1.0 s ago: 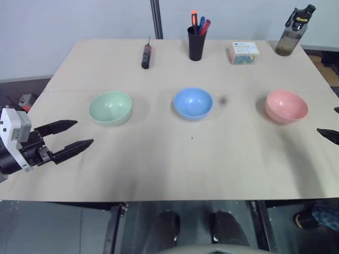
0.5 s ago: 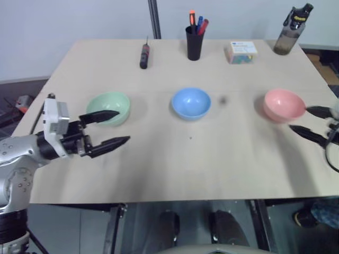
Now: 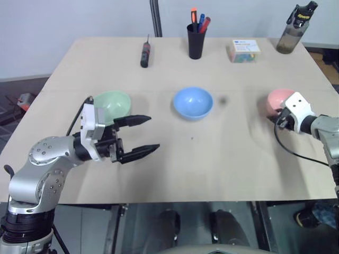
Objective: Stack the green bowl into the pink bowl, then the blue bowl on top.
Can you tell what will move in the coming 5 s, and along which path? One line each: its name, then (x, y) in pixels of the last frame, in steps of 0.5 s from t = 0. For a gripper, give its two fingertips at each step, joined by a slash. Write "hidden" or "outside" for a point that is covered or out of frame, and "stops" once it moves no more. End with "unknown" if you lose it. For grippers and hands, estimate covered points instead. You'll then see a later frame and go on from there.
pink bowl: (286, 106) (234, 127) (200, 138) stops
green bowl: (110, 108) (110, 108) (110, 108) (109, 107) (122, 102) (156, 103) (186, 121) (205, 135) (203, 135) stops
blue bowl: (193, 103) (193, 103) (193, 103) (193, 103) (193, 103) (193, 103) (193, 103) (193, 103) (195, 101) (195, 101) (194, 89)
left gripper: (151, 117)/(160, 145) (136, 106)/(151, 128) (120, 101)/(139, 119) (110, 110)/(123, 123) (127, 112)/(134, 119) (153, 108)/(157, 115) (163, 98)/(163, 112) (169, 90)/(166, 107) (182, 98)/(177, 114) (186, 107)/(184, 112) (184, 105)/(184, 109)
right gripper: (275, 110)/(266, 117) (229, 136)/(222, 143) (197, 142)/(194, 155) (205, 116)/(198, 144) (212, 107)/(203, 135) (230, 110)/(218, 136) (245, 113)/(230, 138) (253, 114)/(237, 139) (256, 114)/(238, 139) stops

